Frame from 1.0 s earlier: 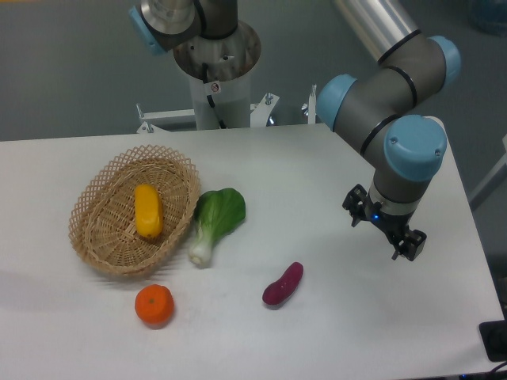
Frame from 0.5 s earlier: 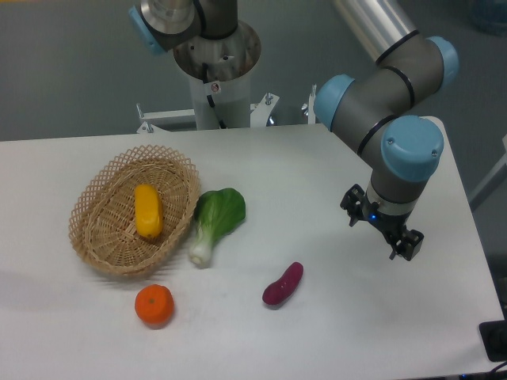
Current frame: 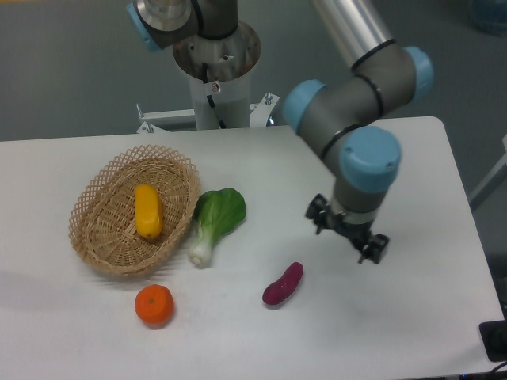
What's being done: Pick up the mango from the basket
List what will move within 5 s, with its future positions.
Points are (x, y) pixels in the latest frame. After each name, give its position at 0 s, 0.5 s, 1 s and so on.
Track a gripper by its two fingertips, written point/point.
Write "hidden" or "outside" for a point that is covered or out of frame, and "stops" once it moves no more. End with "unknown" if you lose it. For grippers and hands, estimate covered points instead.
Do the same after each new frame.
yellow mango: (148, 211) (148, 211) (148, 211) (148, 211) (148, 211) (148, 211) (148, 211) (147, 211) (145, 206) (173, 211) (246, 220)
gripper: (362, 257)/(323, 231) (291, 262)/(251, 239) (231, 231)/(190, 214) (190, 224)/(147, 211) (176, 221)/(136, 208) (169, 222)/(129, 211) (168, 224)/(129, 213) (159, 224)/(134, 217) (148, 217)/(137, 214) (171, 221)/(159, 219) (263, 227)/(251, 223)

